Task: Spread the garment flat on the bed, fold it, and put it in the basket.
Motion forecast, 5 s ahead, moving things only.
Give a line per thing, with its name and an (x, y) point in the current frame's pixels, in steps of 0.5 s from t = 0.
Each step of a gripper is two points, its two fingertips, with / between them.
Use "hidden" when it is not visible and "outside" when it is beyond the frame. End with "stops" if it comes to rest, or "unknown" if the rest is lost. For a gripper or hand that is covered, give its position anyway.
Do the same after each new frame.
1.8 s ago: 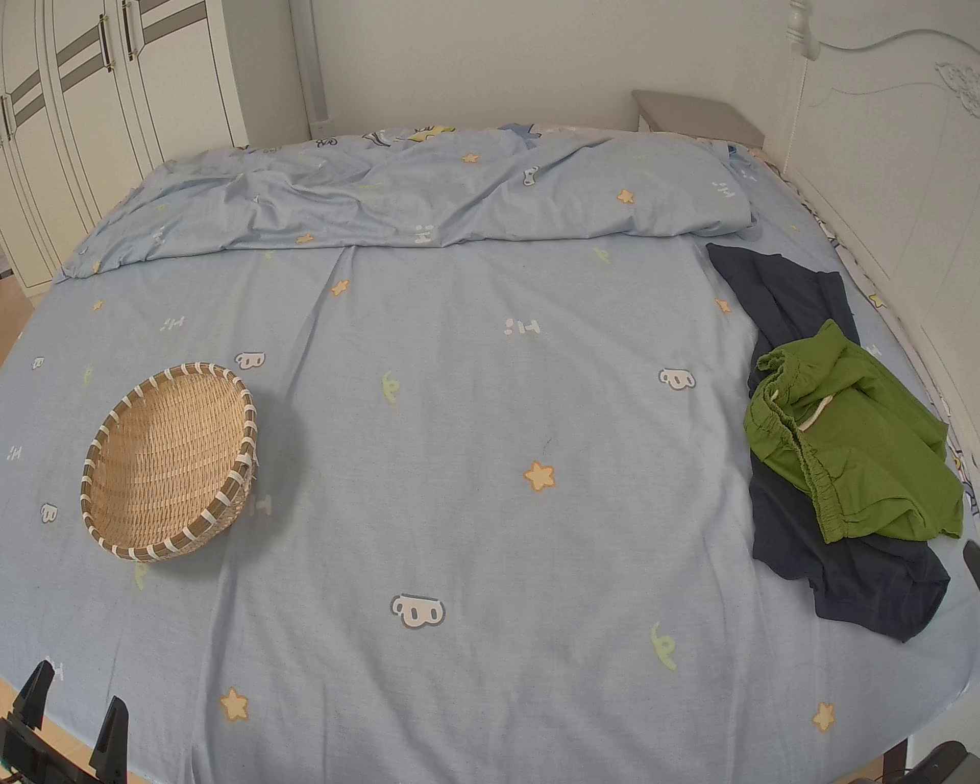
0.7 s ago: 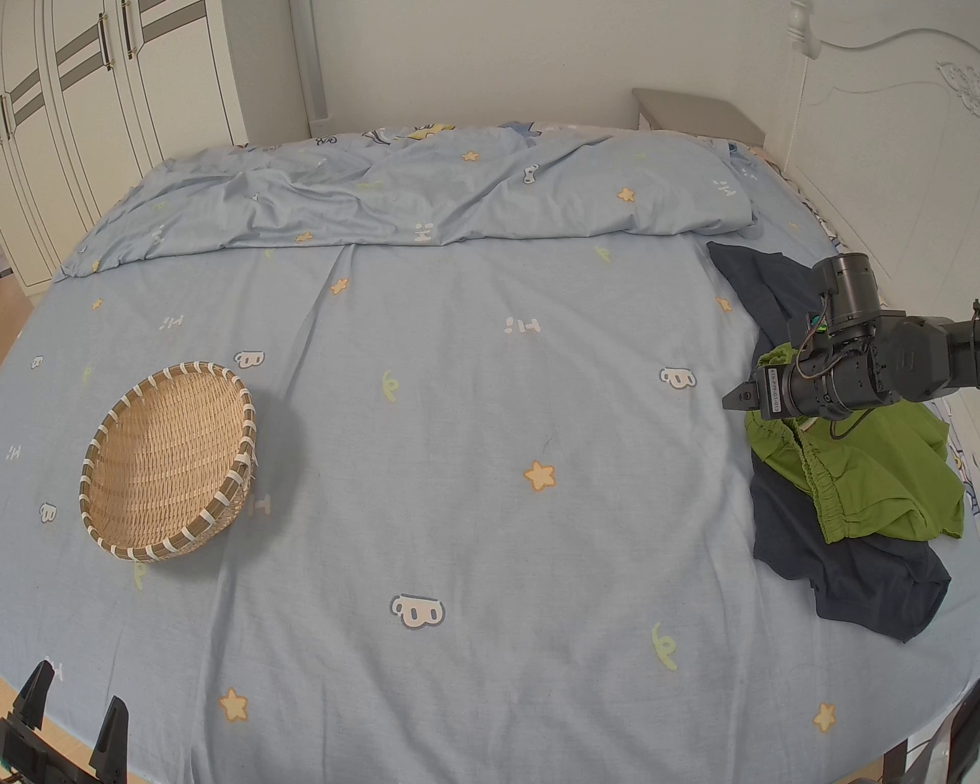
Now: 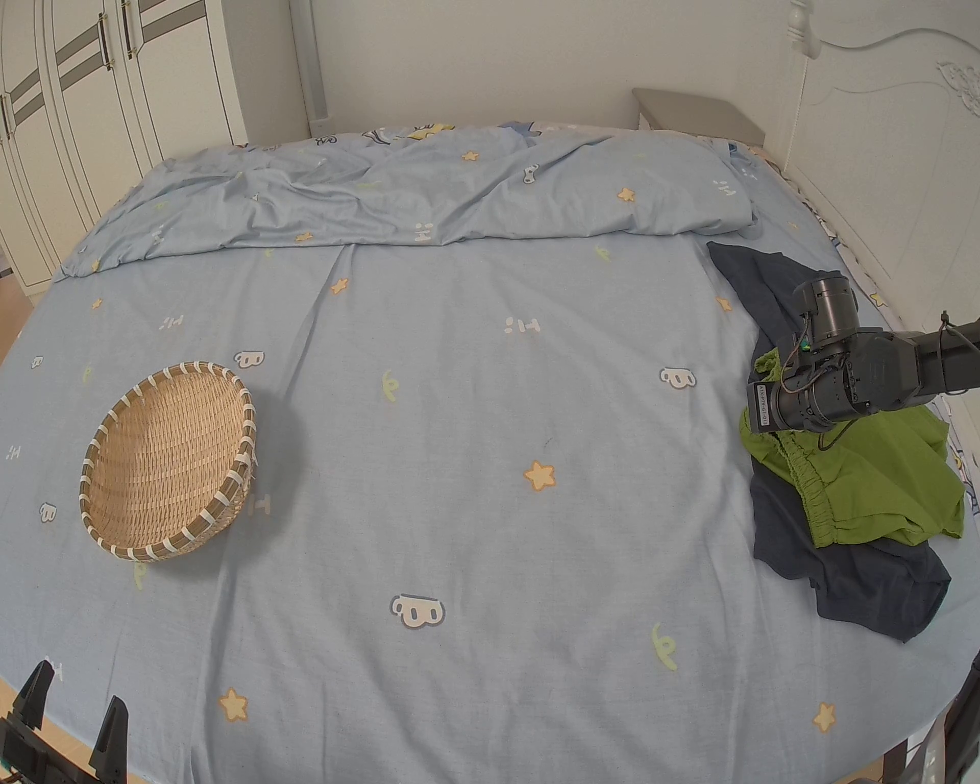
green shorts: (850, 446) (848, 443) (755, 458) (676, 487) (635, 514) (628, 518) stops
robot's left gripper: (46, 658)/(113, 695) (46, 658)/(113, 695) (46, 658)/(113, 695) (46, 658)/(113, 695) (46, 658)/(114, 696) (8, 628)/(66, 672) (82, 568)/(118, 636) (286, 567)/(329, 610) (408, 620)/(443, 662) (437, 584)/(473, 619) (464, 590)/(501, 628)
robot's right gripper: (747, 417)/(752, 416) (744, 409)/(750, 408) (663, 361)/(670, 362) (484, 353)/(495, 355) (403, 433)/(502, 440) (462, 401)/(569, 419) (593, 304)/(680, 362) (676, 363)/(734, 412) (728, 402)/(769, 437) stops

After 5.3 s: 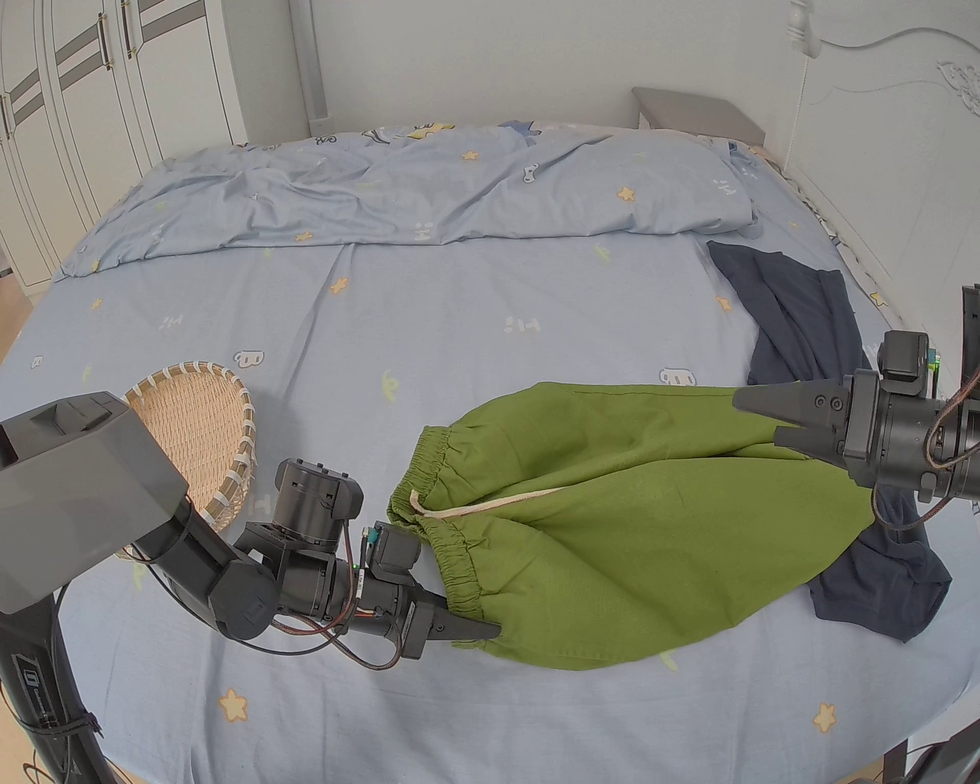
green shorts: (628, 518) (619, 521) (576, 557) (518, 579) (513, 581) (513, 582) (513, 582) (511, 582) (510, 583) (505, 588) (500, 601)
robot's left gripper: (480, 611)/(493, 625) (455, 618)/(459, 620) (309, 607)/(312, 606) (238, 630)/(240, 628) (231, 635)/(234, 633) (232, 632)/(236, 631) (232, 629)/(236, 628) (232, 628)/(236, 627) (229, 630)/(233, 629) (224, 659)/(229, 658) (233, 721)/(238, 722)
robot's right gripper: (731, 402)/(770, 436) (729, 410)/(769, 441) (718, 449)/(762, 472) (736, 577)/(778, 585) (748, 729)/(792, 720) (707, 749)/(752, 731) (683, 777)/(730, 757) (665, 775)/(712, 756) (695, 767)/(699, 765) (729, 758)/(733, 757) (757, 716)/(760, 715)

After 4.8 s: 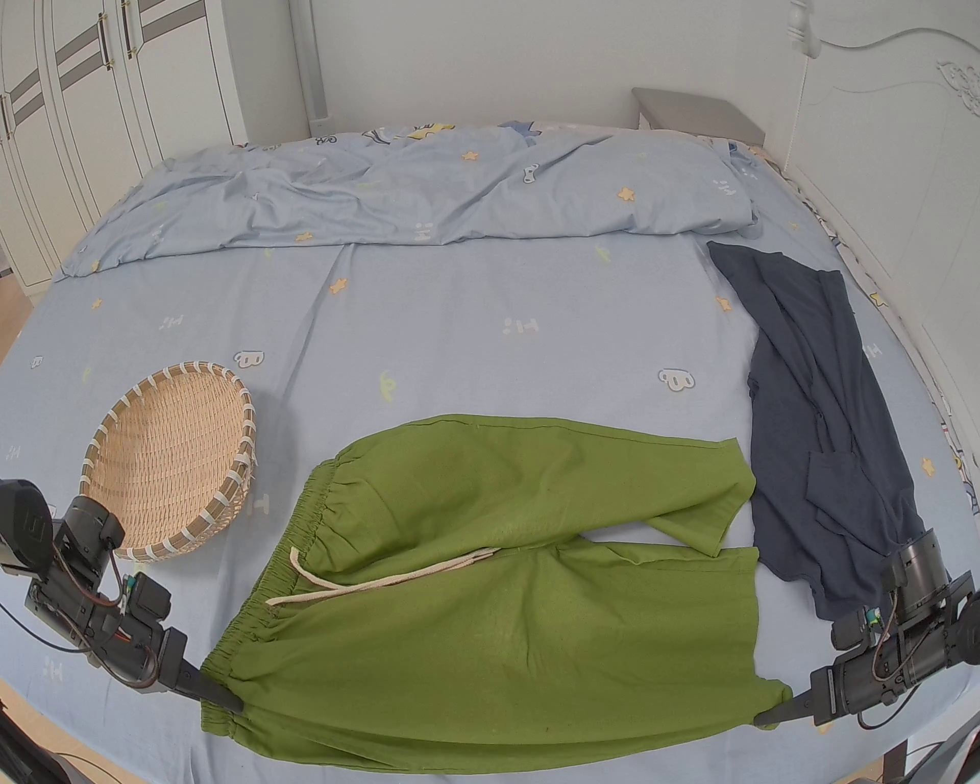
green shorts: (501, 594) (499, 612) stops
woven wicker basket: (168, 461) (168, 461) (168, 461) (168, 461) (168, 461) (168, 461) (168, 461) (155, 456) (151, 453) (147, 450) (144, 447)
robot's left gripper: (228, 698)/(233, 698) (234, 736)/(239, 736) (235, 741)/(240, 741) (217, 741)/(263, 742) (192, 699)/(236, 694) (229, 578)/(281, 551) (274, 486)/(335, 455) (265, 464)/(322, 428) (254, 474)/(309, 437) (281, 488)/(327, 443) (292, 497)/(336, 454)
robot's right gripper: (754, 720)/(758, 720) (747, 748)/(751, 746) (741, 776)/(745, 774) outside/(762, 766) (736, 751)/(777, 719) (752, 599)/(792, 570) (721, 527)/(764, 509) (710, 542)/(754, 524) (709, 545)/(753, 526) (707, 548)/(752, 530) (702, 556)/(747, 536)

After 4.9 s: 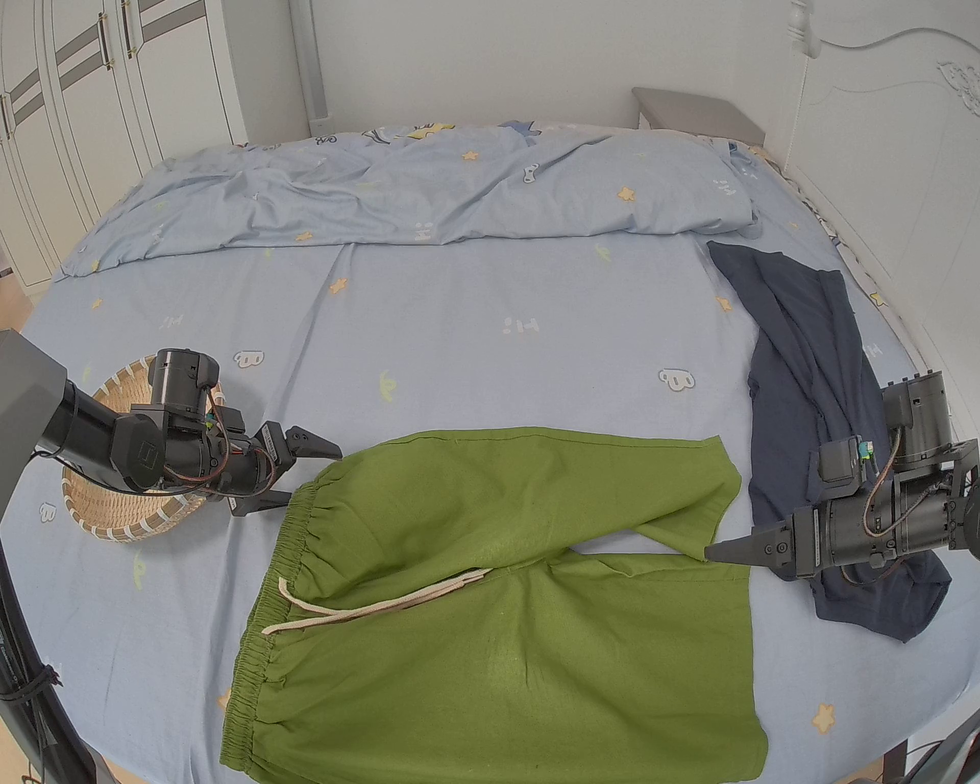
green shorts: (501, 619) (501, 619) (501, 619) (492, 601) (489, 596) (488, 594) (487, 593) (487, 593) (487, 592) (489, 584) (499, 560)
robot's left gripper: (289, 494)/(334, 451) (299, 499)/(336, 463) (311, 481)/(315, 476) (295, 421)/(300, 416) (278, 409)/(282, 404) (279, 409)/(284, 405) (280, 412)/(284, 408) (280, 413)/(284, 408) (281, 414)/(285, 410) (277, 418)/(281, 414) (280, 398)/(285, 395)
robot's right gripper: (703, 554)/(748, 535) (701, 557)/(746, 538) (701, 557)/(746, 538) (704, 463)/(749, 455) (679, 403)/(723, 407) (658, 416)/(700, 420) (652, 423)/(689, 426) (652, 423)/(689, 424) (663, 422)/(667, 423) (674, 387)/(678, 388) (676, 315)/(679, 316)

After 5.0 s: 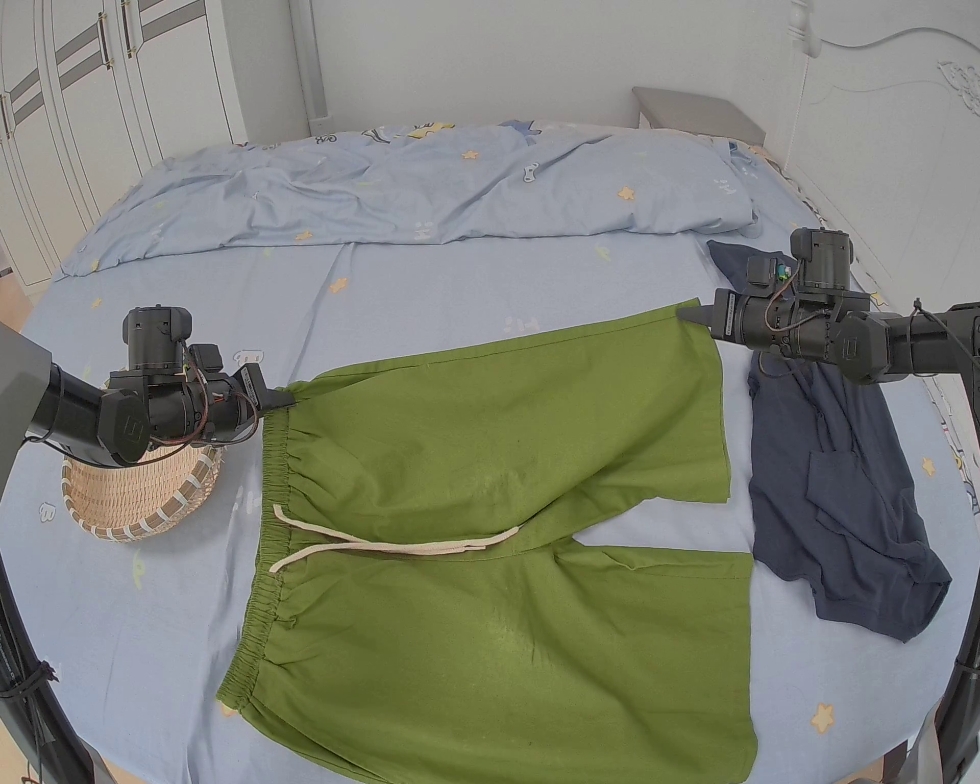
robot's left gripper: (280, 398)/(285, 395) (275, 388)/(280, 385) (276, 390)/(280, 387) (263, 398)/(308, 367) (257, 387)/(304, 354) stops
robot's right gripper: (676, 315)/(679, 316) (670, 311)/(674, 312) (674, 311)/(677, 312) (651, 313)/(696, 323) (676, 380)/(721, 394) (687, 424)/(730, 442) (665, 440)/(707, 454) (692, 449)/(694, 450) (709, 475)/(711, 476) (718, 484)/(721, 485) (712, 478)/(751, 494)

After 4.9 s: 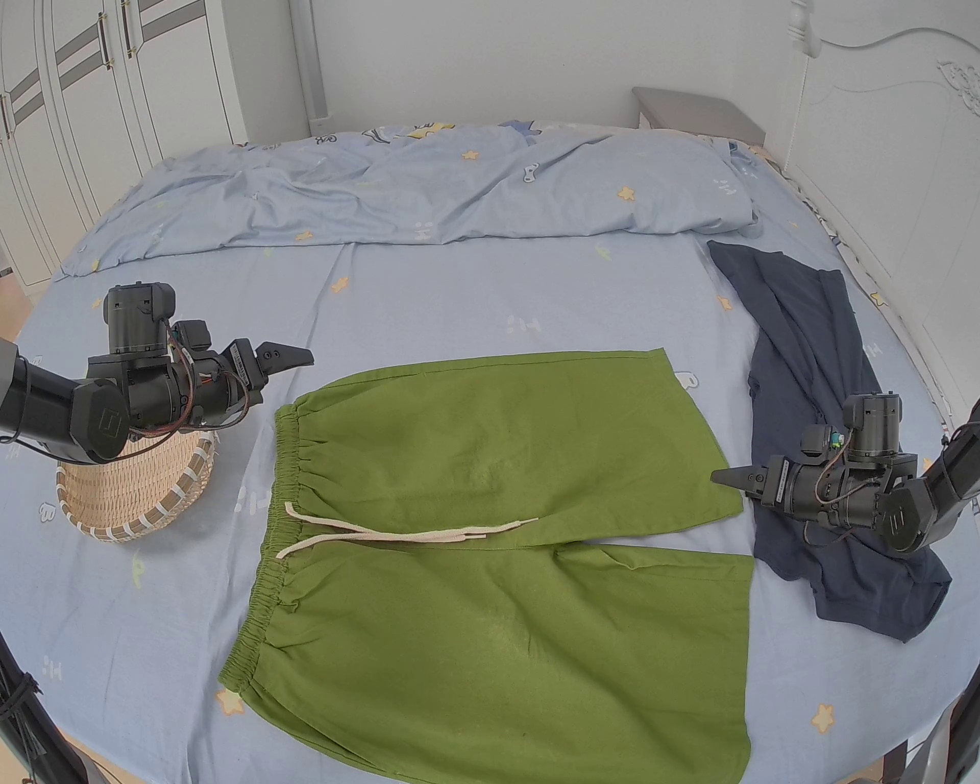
robot's left gripper: (257, 391)/(305, 354) (265, 448)/(310, 403) (239, 636)/(281, 607) (221, 688)/(267, 675) (236, 676)/(282, 666) (257, 671)/(262, 670) (255, 687)/(260, 686) stops
robot's right gripper: (709, 478)/(742, 491) (749, 486)/(785, 503) (755, 512)/(789, 525) (754, 524)/(788, 533) (754, 524)/(788, 533) (754, 531)/(788, 539) (742, 688)/(781, 670) (707, 783)/(744, 753) outside/(724, 766) outside/(710, 781) outside

